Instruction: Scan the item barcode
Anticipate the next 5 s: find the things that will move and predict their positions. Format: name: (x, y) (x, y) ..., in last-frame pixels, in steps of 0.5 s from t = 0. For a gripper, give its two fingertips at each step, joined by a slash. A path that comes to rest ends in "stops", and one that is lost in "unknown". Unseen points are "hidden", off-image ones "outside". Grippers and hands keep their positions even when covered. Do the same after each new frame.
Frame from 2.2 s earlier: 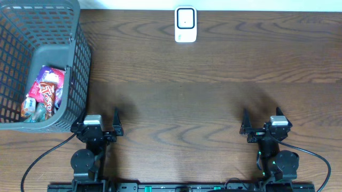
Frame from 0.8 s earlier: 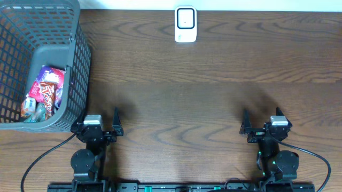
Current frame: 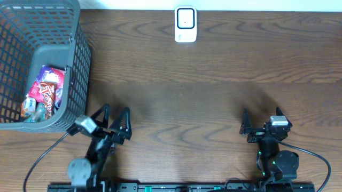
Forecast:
red-brown candy bar: (48, 99) (48, 99) (48, 99) (48, 99) (48, 99) (48, 99) (43, 82) (34, 52) (26, 23) (110, 32) (163, 51)
robot's left gripper: (108, 104)/(127, 108) (68, 91)/(97, 106) outside outside/(9, 47) (19, 84)/(48, 74) (36, 98)/(59, 89) (50, 95)/(51, 94) (15, 60)/(16, 59) outside (119, 21)/(120, 21) (187, 50)/(188, 50)

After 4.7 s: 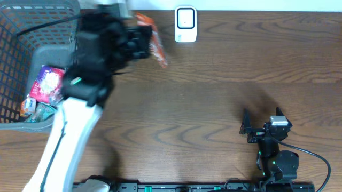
red-brown candy bar: (152, 39) (170, 59) (188, 79) (191, 83) stops
pink and purple packet: (48, 86) (48, 86) (48, 86) (48, 86) (48, 86) (48, 86) (48, 86) (48, 86) (49, 83) (26, 17) (141, 28)
robot's left gripper: (157, 31)/(158, 31) (195, 59)/(196, 59) (186, 66)/(203, 63) (120, 9)/(142, 6) outside/(14, 40) (26, 76)/(54, 67) (44, 82)/(71, 79) (54, 93)/(72, 91) (53, 82)/(54, 81) (6, 16)/(8, 15) (143, 41)/(145, 42)

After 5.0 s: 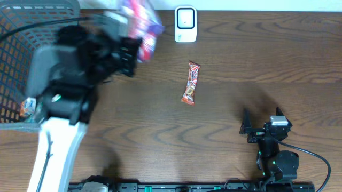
red-brown candy bar: (191, 83) (191, 83) (191, 83) (195, 84) (198, 85) stops
pink and purple packet: (141, 28) (167, 65) (167, 78) (178, 73) stops
robot's left gripper: (143, 41)/(145, 42) (162, 73)/(163, 74) (162, 82)/(162, 84) (180, 79)/(180, 80) (177, 79)/(180, 85) (165, 37)/(183, 61) outside outside/(32, 62) (26, 96)/(55, 94) (16, 104)/(44, 99) (20, 107)/(37, 102)

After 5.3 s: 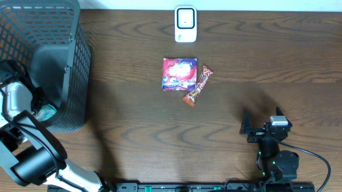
small orange pack: hidden hidden hidden (195, 40) (222, 60) (229, 86) (228, 89) (226, 92) (224, 95) stops
robot's left gripper: (31, 107)/(33, 107) (12, 62)/(15, 61) (119, 14)/(122, 15) (197, 47)/(198, 49) (218, 62)/(222, 66) (215, 49)/(225, 61) outside/(141, 0) (13, 54)/(44, 44) (19, 101)/(40, 80) (39, 119)/(52, 97) (47, 113)/(50, 106)

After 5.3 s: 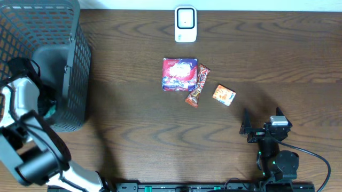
teal packet: (40, 114) (29, 28) (149, 20) (207, 44) (226, 63) (228, 66) stops
robot's left gripper: (45, 107)/(46, 106) (17, 30)/(19, 28) (168, 27)/(170, 27) (215, 51)/(217, 52) (221, 58)/(231, 63) (177, 40)/(197, 43) (113, 65)/(140, 59) (112, 68)/(138, 62) stops
robot's right gripper: (245, 110)/(274, 108) (245, 110)/(274, 108) (245, 110)/(274, 108) (245, 110)/(274, 108) (245, 110)/(274, 108) (245, 110)/(274, 108) (245, 110)/(274, 108) (236, 112)/(258, 102) (257, 100)/(287, 87) (239, 58)/(268, 52) (218, 61)/(238, 59)

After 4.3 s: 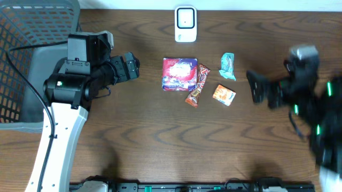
teal packet: (228, 66) (228, 66) (228, 66) (228, 67) (228, 67) (228, 68) (228, 68) (239, 71) (249, 76) (251, 79) (251, 79)
robot's right gripper: (246, 70)/(279, 60) (221, 59)/(244, 56) (219, 71)/(237, 67) (220, 75)/(237, 69) (220, 72)/(231, 68) (223, 70)/(234, 67) (230, 72)/(230, 72) (236, 61)/(237, 61) (263, 78)/(271, 84) (257, 66)/(271, 70) (238, 71)/(255, 67)

